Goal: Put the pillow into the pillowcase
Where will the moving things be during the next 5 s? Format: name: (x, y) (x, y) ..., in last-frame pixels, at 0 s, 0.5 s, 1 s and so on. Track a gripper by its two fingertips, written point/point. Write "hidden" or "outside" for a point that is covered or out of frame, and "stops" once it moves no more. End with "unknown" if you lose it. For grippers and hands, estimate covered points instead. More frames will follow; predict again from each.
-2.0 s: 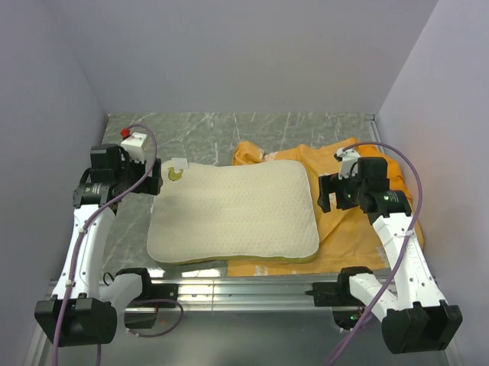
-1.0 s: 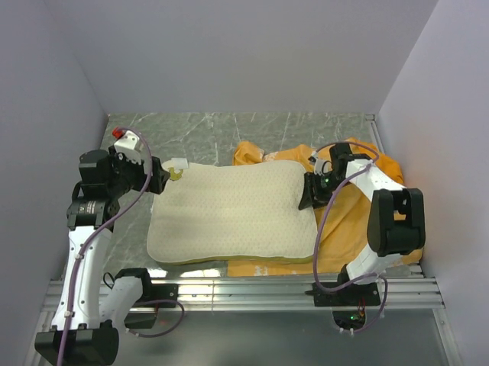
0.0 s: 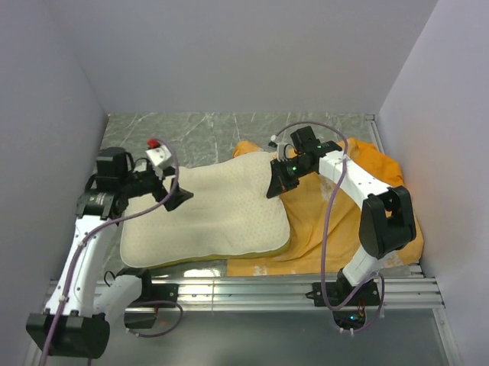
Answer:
cream pillow: (209, 212) (209, 212) (209, 213) (198, 213) (191, 211) (191, 212) (188, 213) (188, 213) (187, 214) (184, 217) (195, 217)
robot's left gripper: (179, 172)/(193, 194) (235, 194)/(239, 219) (246, 213)/(246, 216) (230, 213)/(230, 213) (222, 209)/(222, 209) (221, 211)/(221, 211) (219, 214)/(219, 214) (219, 214)/(219, 214) (219, 214)/(219, 214) (217, 220)/(217, 220) (231, 216)/(231, 216)
robot's right gripper: (268, 196)/(268, 196) (270, 200)/(270, 200) (269, 203)/(270, 202) (291, 189)/(301, 188) (278, 203)/(288, 201) (274, 204)/(275, 204) (274, 192)/(279, 191) (278, 203)/(281, 202) (275, 206)/(275, 206) (276, 190)/(276, 190) (278, 183)/(278, 183)

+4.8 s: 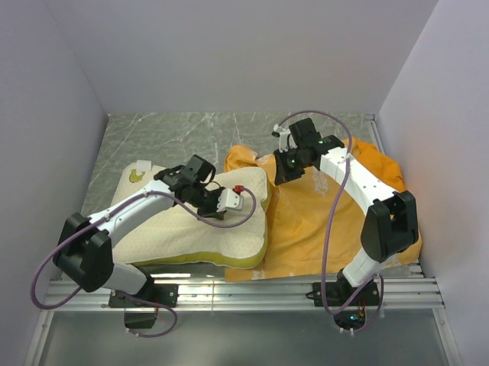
cream pillow: (191, 217) (202, 218) (215, 215) (222, 195) (222, 197) (222, 196) (219, 192) (216, 188) stops
orange pillowcase: (325, 211) (326, 212) (326, 211) (327, 204) (327, 204) (327, 204) (326, 203) (325, 201) (323, 201) (323, 198) (321, 198)
robot's left gripper: (223, 218)/(223, 218) (235, 221)/(235, 221) (249, 214)/(249, 214) (255, 198)/(255, 200) (258, 185)/(256, 213) (270, 220)/(267, 246) (261, 213)/(261, 215) (257, 214)/(257, 215) (257, 212)/(257, 213) (260, 206)/(260, 207) (267, 206)/(273, 212)
robot's right gripper: (276, 183)/(276, 183) (280, 179)/(280, 179) (276, 188)/(276, 188) (276, 190)/(281, 189) (306, 202)/(315, 203) (306, 209)/(317, 211) (305, 209)/(316, 211) (288, 210)/(298, 211) (283, 211)/(283, 211) (289, 207)/(289, 207) (272, 203)/(272, 203)

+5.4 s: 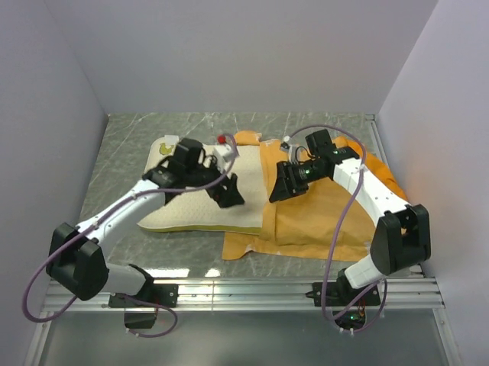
cream pillow: (222, 188) (215, 195) (209, 200) (209, 200) (209, 200) (210, 201) (216, 205) (219, 208) (205, 194) stops
orange pillowcase: (319, 198) (319, 198) (319, 198) (319, 198) (319, 198) (319, 198) (318, 199) (308, 201) (283, 178) (275, 165) (274, 164)
robot's left gripper: (233, 186)/(245, 202) (204, 155)/(217, 168) (189, 172)/(202, 185) (191, 157)/(204, 168) (188, 159)/(202, 171) (186, 163)/(198, 175) (212, 173)/(212, 173) (215, 173)/(215, 173) (178, 164)/(178, 164) (164, 159)/(182, 166) (211, 208)/(218, 231)
robot's right gripper: (270, 200)/(279, 198) (277, 187)/(287, 185) (262, 182)/(273, 180) (244, 128)/(260, 124) (224, 142)/(240, 137) (227, 145)/(227, 145) (217, 149)/(217, 149) (195, 155)/(200, 155) (255, 125)/(275, 124) (280, 212)/(299, 214) (272, 211)/(287, 216)

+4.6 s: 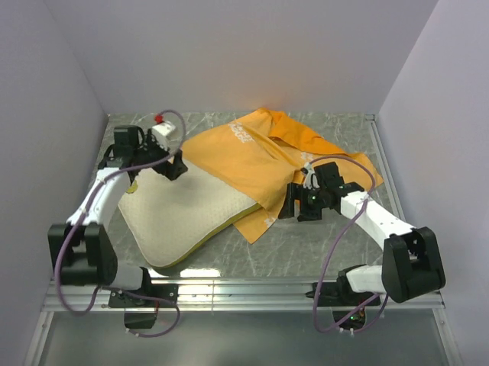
cream pillow: (203, 196) (202, 195) (202, 194) (206, 187) (212, 179) (213, 194) (212, 206) (212, 206) (239, 214) (267, 221) (274, 220)
orange pillowcase: (275, 165) (274, 164) (274, 164) (276, 162) (284, 163) (286, 186) (284, 201) (284, 200) (305, 206) (322, 204) (319, 190)
robot's left gripper: (171, 155)/(188, 169) (213, 212)/(219, 235) (222, 217)/(223, 218) (221, 201)/(222, 201) (229, 183)/(229, 183) (220, 216)/(220, 217) (196, 178)/(204, 194) (143, 169)/(160, 172) (193, 189)/(194, 190) (219, 218)/(220, 220) (198, 200)/(207, 205)
robot's right gripper: (279, 216)/(297, 219) (272, 213)/(287, 218) (267, 209)/(273, 211) (261, 212)/(261, 212) (225, 208)/(225, 208) (237, 204)/(241, 202) (235, 147)/(247, 143) (199, 154)/(215, 147) (244, 184)/(259, 178) (256, 176)/(271, 172) (245, 183)/(258, 175)

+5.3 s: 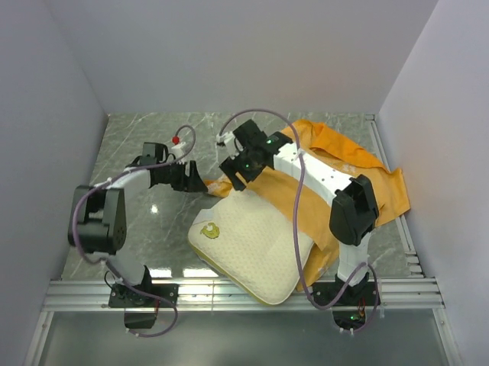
cream pillow: (274, 220) (274, 219) (278, 213) (279, 202) (267, 195) (264, 194) (264, 194) (255, 184) (247, 177) (233, 193) (213, 197)
orange pillowcase: (319, 190) (319, 190) (319, 188) (306, 175) (279, 155) (277, 155) (277, 155) (276, 153) (276, 155) (269, 171) (261, 186)
robot's left gripper: (197, 188)/(208, 190) (205, 183)/(215, 182) (215, 189)/(215, 189) (189, 181)/(189, 181) (171, 193)/(180, 192) (233, 180)/(245, 203) (292, 192)/(312, 208) (290, 195)/(290, 195) (273, 150)/(273, 150) (255, 210)/(255, 210) (216, 240)/(212, 253)
robot's right gripper: (236, 189)/(249, 176) (230, 216)/(241, 196) (244, 204)/(244, 204) (258, 183)/(258, 183) (231, 197)/(242, 184) (314, 183)/(332, 184) (319, 212)/(334, 219) (315, 216)/(315, 216) (281, 214)/(281, 214) (284, 219)/(287, 215) (283, 172)/(294, 168)

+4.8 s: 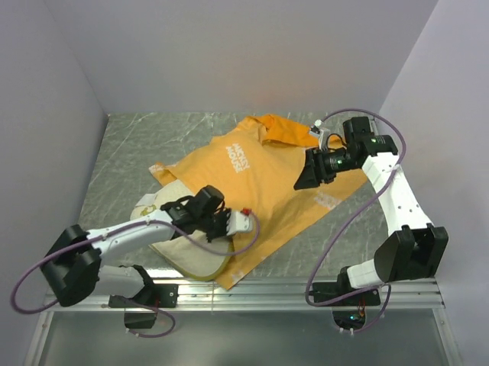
cream pillow: (217, 205) (208, 187) (207, 173) (212, 169) (230, 201) (238, 219) (238, 219) (238, 219) (247, 216) (258, 205) (244, 197)
orange pillowcase: (261, 185) (261, 188) (269, 190) (279, 191) (292, 210) (300, 221) (300, 221) (300, 221) (301, 217) (295, 203) (291, 202)
robot's left gripper: (231, 235)/(231, 235) (198, 206)/(203, 225) (150, 189)/(165, 193) (163, 145)/(181, 150) (213, 186)/(216, 192) (199, 182)/(206, 199) (161, 190)/(180, 193) (166, 195)/(181, 194) (195, 185)/(196, 185) (201, 188)/(201, 188) (176, 182)/(177, 182)
robot's right gripper: (294, 187)/(301, 184) (265, 179)/(277, 175) (273, 198)/(282, 194) (288, 175)/(300, 169) (277, 148)/(290, 144) (248, 159)/(260, 155) (218, 162)/(232, 158) (219, 170)/(219, 170) (197, 157)/(197, 157) (193, 151)/(193, 151) (221, 158)/(234, 153)

